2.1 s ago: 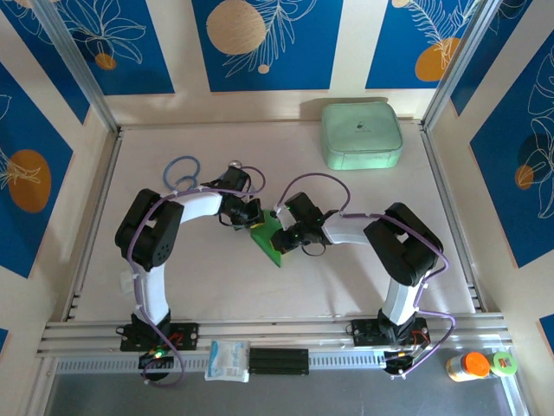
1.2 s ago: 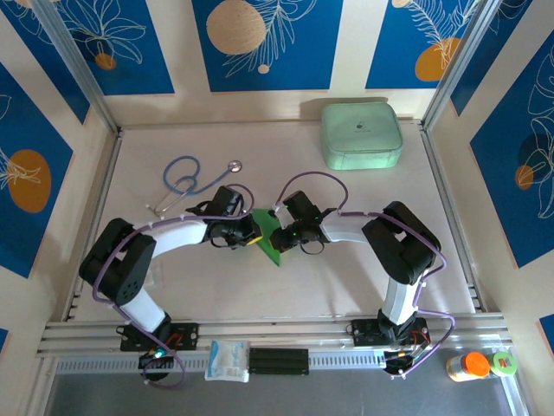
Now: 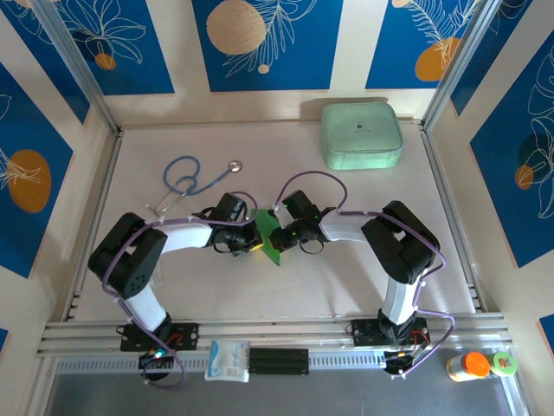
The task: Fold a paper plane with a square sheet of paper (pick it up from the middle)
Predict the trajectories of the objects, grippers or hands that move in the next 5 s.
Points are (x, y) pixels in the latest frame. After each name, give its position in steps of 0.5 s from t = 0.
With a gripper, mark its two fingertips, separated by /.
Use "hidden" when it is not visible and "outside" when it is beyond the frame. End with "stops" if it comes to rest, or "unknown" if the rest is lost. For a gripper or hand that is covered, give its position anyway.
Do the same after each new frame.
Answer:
robot's left gripper: (262, 244)/(262, 244) (262, 245)/(262, 245) (260, 240)/(260, 240) (257, 218)/(257, 218) (257, 223)/(257, 223) (257, 223)/(257, 223) (257, 223)/(258, 223) (258, 222)/(259, 221) (266, 239)/(266, 238) (265, 243)/(266, 243) (265, 245)/(265, 245)

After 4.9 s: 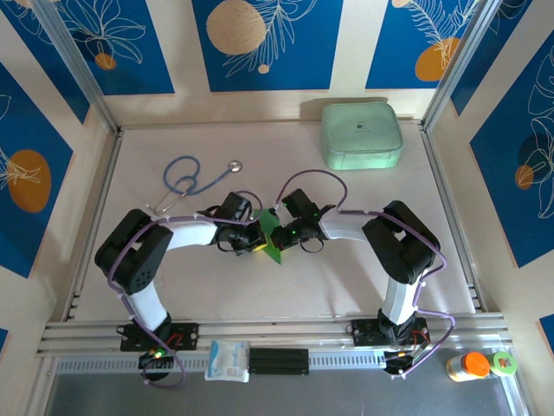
robot's right gripper: (275, 242)/(275, 241) (274, 242)/(279, 240) (276, 234)/(280, 234) (273, 252)/(274, 252) (273, 255)/(274, 255) (274, 256)/(275, 256) (275, 257)/(276, 257) (284, 260)/(285, 260) (275, 255)/(275, 254) stops

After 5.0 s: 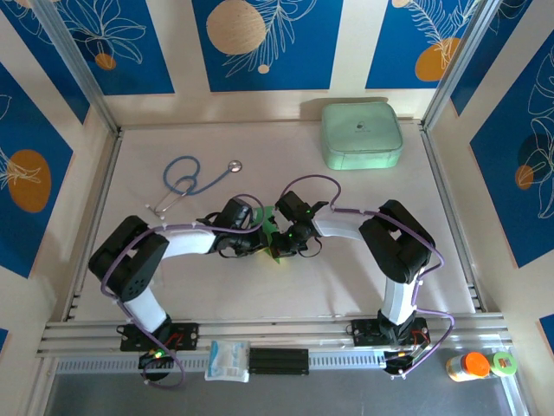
robot's left gripper: (267, 246)/(268, 246) (263, 246)/(264, 246) (252, 238)/(252, 238) (241, 233)/(241, 233) (243, 220)/(243, 219) (252, 236)/(253, 236) (240, 233)/(240, 232) (249, 226)/(249, 226) (252, 238)/(252, 238) (253, 239)/(253, 238) (252, 223)/(256, 221)
robot's right gripper: (275, 256)/(276, 256) (276, 257)/(276, 257) (276, 257)/(276, 257) (274, 256)/(274, 256) (273, 256)/(274, 256) (274, 256)/(274, 256) (274, 254)/(274, 254) (274, 253)/(274, 253) (274, 253)/(275, 253) (283, 261)/(283, 261) (285, 239)/(287, 239)

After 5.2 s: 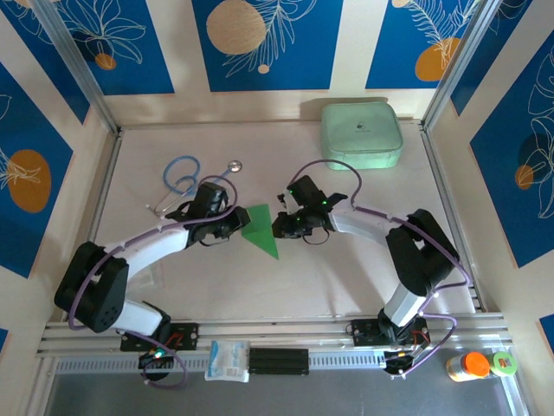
robot's left gripper: (241, 224)/(248, 220) (239, 240)/(245, 235) (243, 240)/(250, 234) (246, 236)/(251, 230) (249, 228)/(253, 223) (251, 230)/(254, 226) (253, 228)/(253, 227) (254, 220)/(254, 219) (253, 220)/(253, 220) (252, 220)/(253, 220) (242, 220)/(248, 214)

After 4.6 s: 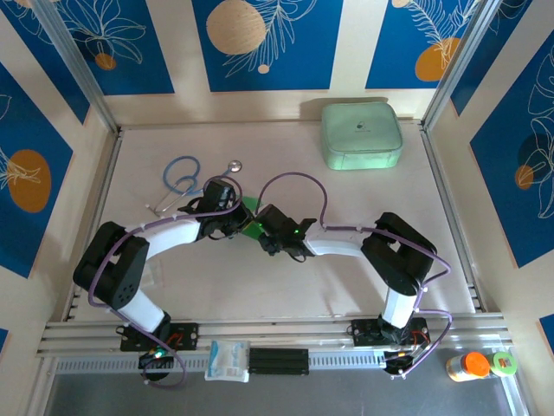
robot's left gripper: (252, 221)/(253, 220) (237, 219)/(243, 212) (238, 231)/(242, 227) (245, 233)/(247, 231) (246, 233)/(248, 231) (243, 234)/(246, 232) (244, 231)/(247, 229) (246, 233)/(251, 229) (248, 232)/(254, 227) (251, 235)/(257, 230) (250, 237)/(258, 231)
robot's right gripper: (268, 238)/(273, 234) (268, 239)/(271, 236) (269, 240)/(272, 237) (267, 239)/(271, 236) (266, 240)/(269, 238) (265, 242)/(267, 241) (264, 243)/(266, 242) (265, 244)/(266, 244) (265, 244)/(267, 243) stops

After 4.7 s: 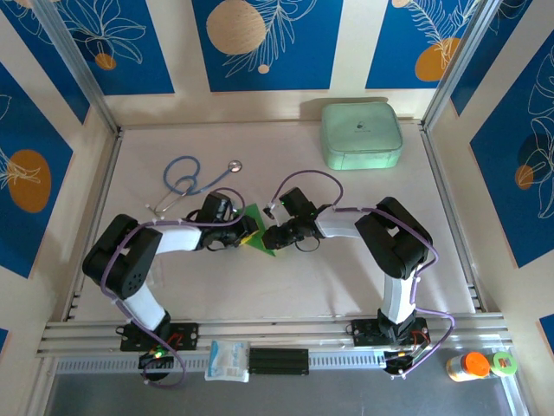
robot's left gripper: (251, 236)/(258, 230) (250, 237)/(258, 231) (250, 238)/(258, 231) (250, 238)/(259, 231) (250, 238)/(259, 231) (250, 237)/(260, 229) (247, 236)/(258, 228) (247, 237)/(258, 229) (247, 238)/(258, 229) (247, 238)/(259, 229) (245, 221)/(256, 212)

